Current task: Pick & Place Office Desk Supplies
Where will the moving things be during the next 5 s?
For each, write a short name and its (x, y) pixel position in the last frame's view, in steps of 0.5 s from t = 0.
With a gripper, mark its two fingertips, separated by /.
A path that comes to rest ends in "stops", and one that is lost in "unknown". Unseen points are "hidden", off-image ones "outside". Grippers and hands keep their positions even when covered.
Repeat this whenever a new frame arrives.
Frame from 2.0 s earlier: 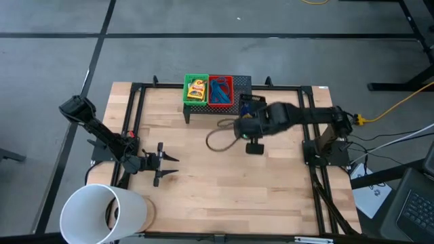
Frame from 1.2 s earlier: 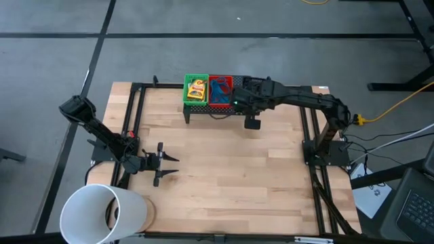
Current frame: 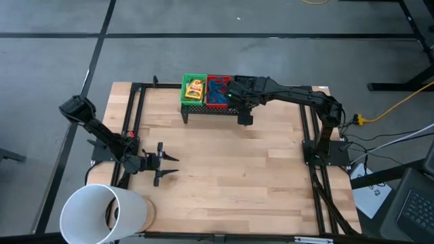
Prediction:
robot's left gripper: (179, 162)/(178, 171) (179, 162)/(178, 171) (179, 162)/(178, 171) (179, 162)/(178, 171) (179, 162)/(178, 171) (179, 163)/(178, 171) (179, 163)/(178, 172) (179, 170)/(176, 179) (179, 180)/(175, 190) (177, 178)/(173, 188) (173, 171)/(167, 180)
robot's right gripper: (241, 106)/(241, 106) (240, 104)/(240, 104) (239, 106)/(239, 106) (238, 106)/(238, 106) (238, 108)/(238, 106) (238, 110)/(239, 101) (239, 110)/(241, 98) (238, 108)/(241, 94) (281, 148)/(278, 128) (284, 203)/(279, 183) (309, 200)/(297, 184)

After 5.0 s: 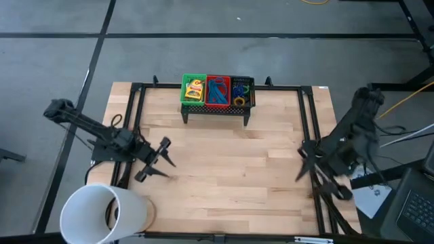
robot's left gripper: (173, 171)/(167, 180) (177, 162)/(171, 171) (176, 153)/(171, 162) (168, 142)/(163, 151) (166, 143)/(161, 151) (166, 144)/(160, 152) (167, 143)/(162, 152) stops
robot's right gripper: (309, 200)/(297, 184) (312, 178)/(301, 166) (310, 174)/(300, 161) (314, 171)/(304, 157) (335, 157)/(322, 144) (310, 189)/(298, 178) (309, 194)/(297, 184) (292, 186)/(284, 174) (289, 187)/(280, 176) (281, 177)/(275, 165) (281, 177)/(275, 165)

